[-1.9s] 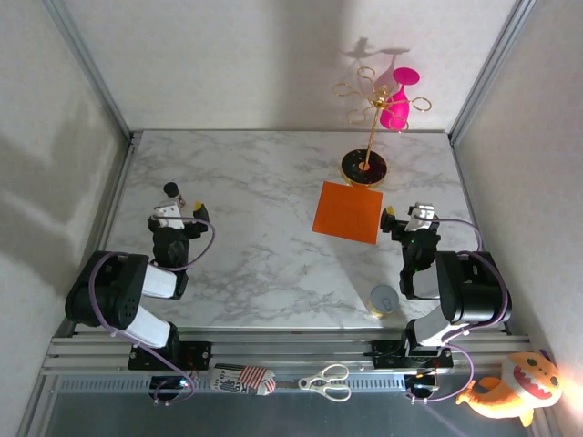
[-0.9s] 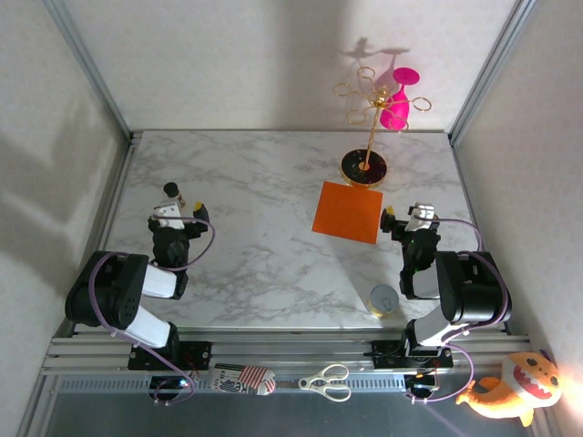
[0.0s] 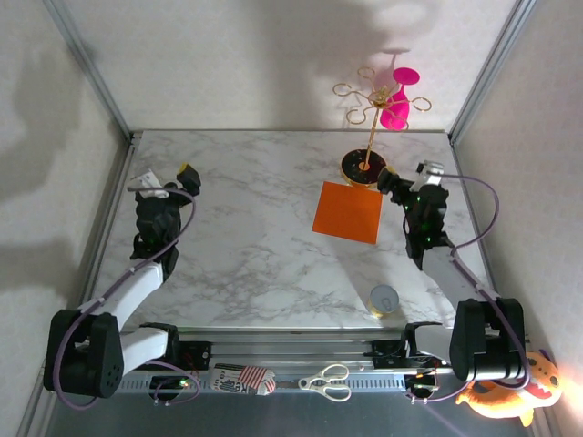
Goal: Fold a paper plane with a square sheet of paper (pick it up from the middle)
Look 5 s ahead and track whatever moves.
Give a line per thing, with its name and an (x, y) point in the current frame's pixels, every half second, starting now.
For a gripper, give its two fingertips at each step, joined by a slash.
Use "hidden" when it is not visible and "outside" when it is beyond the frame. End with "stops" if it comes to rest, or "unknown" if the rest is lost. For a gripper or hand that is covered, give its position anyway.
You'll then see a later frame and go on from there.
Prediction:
orange square sheet of paper: (348, 212) (348, 212) (348, 212) (306, 226) (279, 235) (274, 237) (270, 238) (269, 239) (269, 238) (270, 234) (277, 227)
robot's left gripper: (155, 178)/(184, 165) (179, 175)/(202, 161) (181, 178)/(203, 164) (182, 179)/(205, 165) (183, 182)/(206, 167) (216, 192)/(242, 181) (248, 231)/(279, 230) (255, 233)/(285, 236) (257, 236)/(284, 240) (258, 236)/(277, 238) (277, 213)/(283, 211)
robot's right gripper: (388, 169)/(418, 177) (346, 195)/(371, 208) (336, 197)/(360, 210) (316, 207)/(342, 219) (257, 221)/(280, 237) (308, 191)/(332, 207) (341, 197)/(367, 211) (337, 198)/(363, 209) (333, 195)/(359, 207) (331, 195)/(355, 209) (319, 191)/(339, 203)

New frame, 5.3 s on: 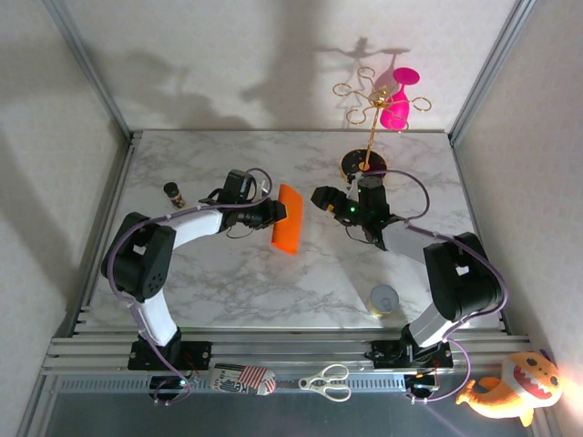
orange square sheet of paper: (287, 220) (278, 230) stops
robot's left gripper: (282, 218)/(287, 216) (269, 230)/(273, 228) (268, 231)/(272, 229) (263, 230)/(274, 225) (259, 230)/(270, 226) (258, 231)/(268, 227) (258, 232)/(269, 228) (258, 232)/(269, 229) (258, 232)/(269, 229) (258, 232)/(269, 229) (249, 228)/(262, 224)
robot's right gripper: (312, 196)/(327, 207) (292, 215)/(300, 219) (286, 220)/(288, 220) (286, 225)/(288, 225) (284, 223)/(286, 224) (285, 207)/(291, 210) (292, 211)/(298, 214) (289, 213)/(293, 216) (282, 223)/(286, 224) (284, 229)/(286, 230) (285, 231)/(286, 231)

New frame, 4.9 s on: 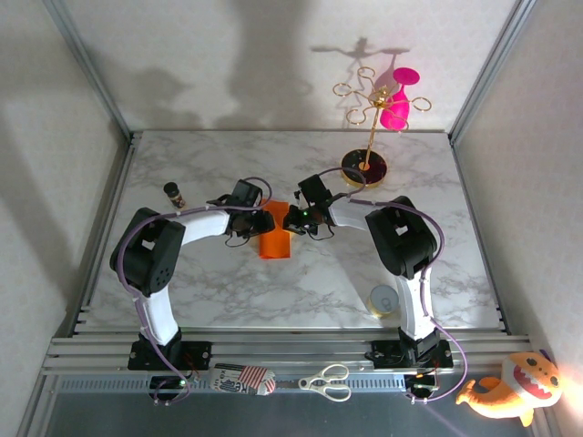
robot's left gripper: (257, 229)/(269, 226) (263, 213)/(270, 210) (275, 229)/(280, 228) (269, 233)/(273, 232) (249, 230)/(252, 228) (266, 238)/(267, 237) (254, 247)/(255, 247) (267, 245)/(268, 245) (254, 260)/(255, 260) (260, 224)/(261, 224) (265, 220)/(266, 220)

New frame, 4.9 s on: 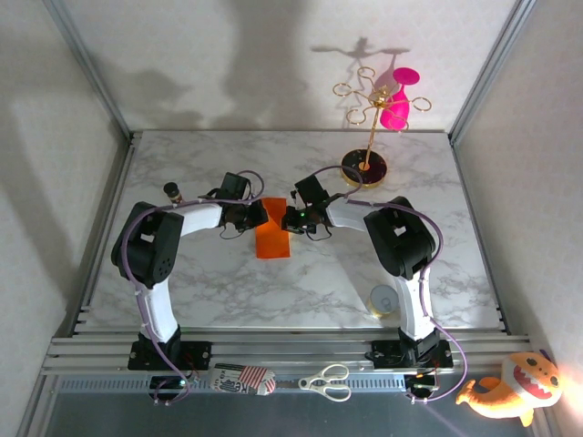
robot's left gripper: (266, 220)/(267, 220) (258, 221)/(259, 221) (264, 222)/(265, 221) (254, 222)/(254, 222) (268, 214)/(268, 214) (257, 212)/(257, 212) (256, 200)/(257, 200) (260, 202)/(261, 202) (236, 193)/(238, 193) (263, 206)/(264, 205) (262, 212)/(262, 212)

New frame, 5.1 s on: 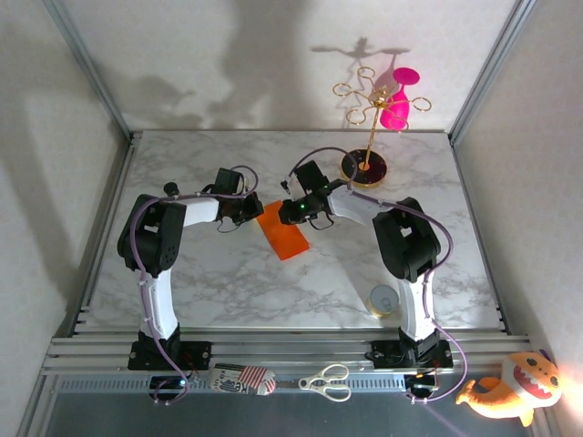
robot's left gripper: (262, 212)/(262, 212) (262, 212)/(262, 212) (262, 212)/(262, 212) (262, 212)/(262, 212) (258, 201)/(265, 199) (237, 201)/(249, 192) (255, 212)/(267, 202) (279, 217)/(288, 210) (282, 219)/(289, 215) stops
robot's right gripper: (281, 221)/(282, 220) (264, 235)/(265, 235) (267, 241)/(267, 241) (282, 264)/(282, 264) (282, 232)/(284, 232) (276, 225)/(282, 225) (288, 224)/(297, 228) (308, 223)/(325, 233) (309, 237)/(322, 244) (310, 246)/(317, 250) (309, 247)/(314, 250)

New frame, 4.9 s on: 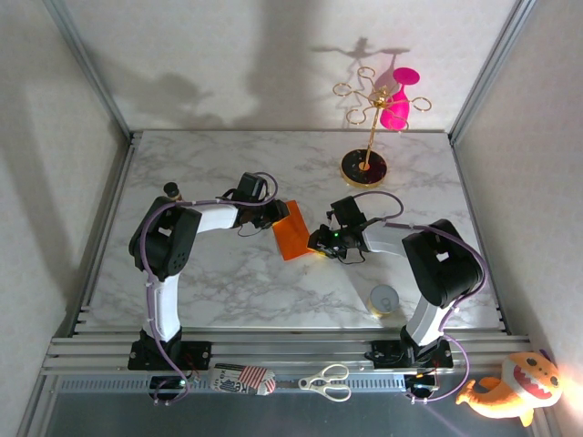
robot's left gripper: (282, 219)/(288, 215) (282, 219)/(288, 215) (282, 219)/(288, 216) (278, 207)/(286, 202) (279, 218)/(284, 214) (280, 221)/(284, 218) (280, 221)/(284, 218) (281, 214)/(287, 209) (274, 214)/(279, 212) stops
robot's right gripper: (309, 247)/(315, 250) (309, 247)/(313, 249) (309, 245)/(310, 245) (306, 243)/(307, 244) (302, 243)/(303, 244) (302, 244)/(304, 246) (303, 246)/(305, 248) (305, 249)/(305, 249) (301, 242)/(301, 242) (284, 236)/(284, 237) (282, 232)/(283, 233)

